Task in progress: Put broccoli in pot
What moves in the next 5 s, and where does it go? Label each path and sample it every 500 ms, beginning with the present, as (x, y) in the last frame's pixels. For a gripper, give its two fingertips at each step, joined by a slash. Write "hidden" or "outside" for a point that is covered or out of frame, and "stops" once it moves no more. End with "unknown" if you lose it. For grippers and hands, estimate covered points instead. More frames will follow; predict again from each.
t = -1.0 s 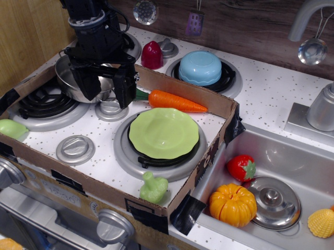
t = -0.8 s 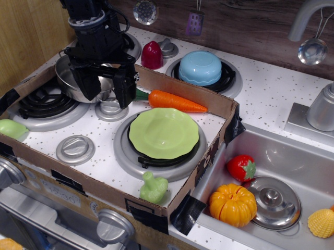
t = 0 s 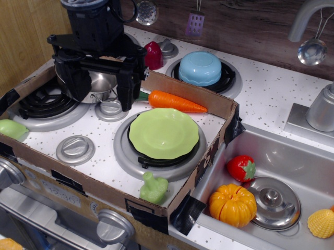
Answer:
green toy broccoli: (153, 189) (153, 189) (153, 189) (153, 189) (153, 189) (151, 189) (148, 190) (128, 146) (108, 86) (99, 53) (98, 62)
black robot gripper: (80, 101)/(126, 111) (100, 134)/(141, 146) (118, 163)/(152, 179) (126, 170)/(160, 183) (134, 182)/(169, 190) (132, 189)/(161, 194) (134, 194)/(158, 200) (114, 151)/(142, 156) (96, 90)/(120, 96) (89, 57)/(111, 63) (88, 64)/(109, 73)

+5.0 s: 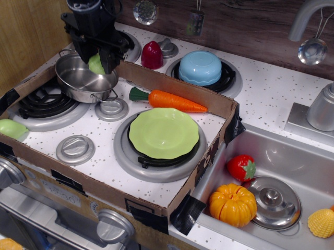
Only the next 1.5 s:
green toy broccoli: (98, 62) (99, 82) (98, 76) (98, 77)
black robot gripper: (88, 64)/(109, 73) (83, 67)/(108, 80) (80, 64)/(108, 80) (86, 63)/(114, 80)

